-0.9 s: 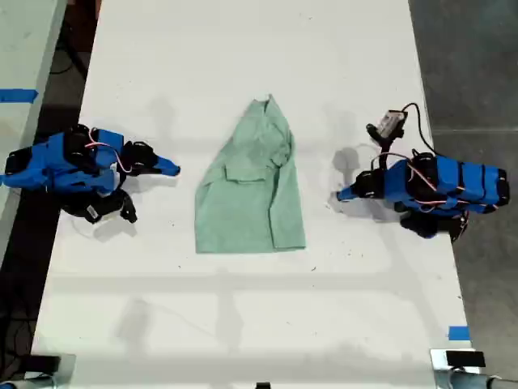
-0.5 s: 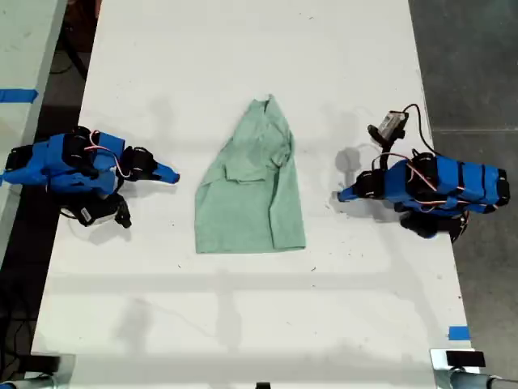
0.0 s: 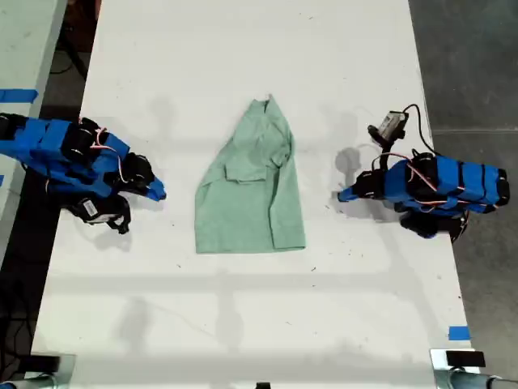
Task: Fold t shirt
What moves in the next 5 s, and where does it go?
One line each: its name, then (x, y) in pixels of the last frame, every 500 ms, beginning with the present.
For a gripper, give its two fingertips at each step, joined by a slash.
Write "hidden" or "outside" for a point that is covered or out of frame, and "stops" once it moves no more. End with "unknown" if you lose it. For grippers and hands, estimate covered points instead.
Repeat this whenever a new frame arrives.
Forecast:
light green t-shirt: (253, 186) (253, 186) (253, 186) (246, 190) (238, 194) (242, 193) (246, 192) stops
robot's left gripper: (168, 194)/(167, 194) (188, 214)/(178, 215) (201, 219)/(191, 221) (207, 219)/(206, 219) (196, 208)/(195, 208) (252, 224)/(252, 224) (252, 225)/(244, 224) (207, 186)/(207, 186) (191, 193)/(191, 193) (184, 182)/(184, 183) (184, 182)/(184, 182)

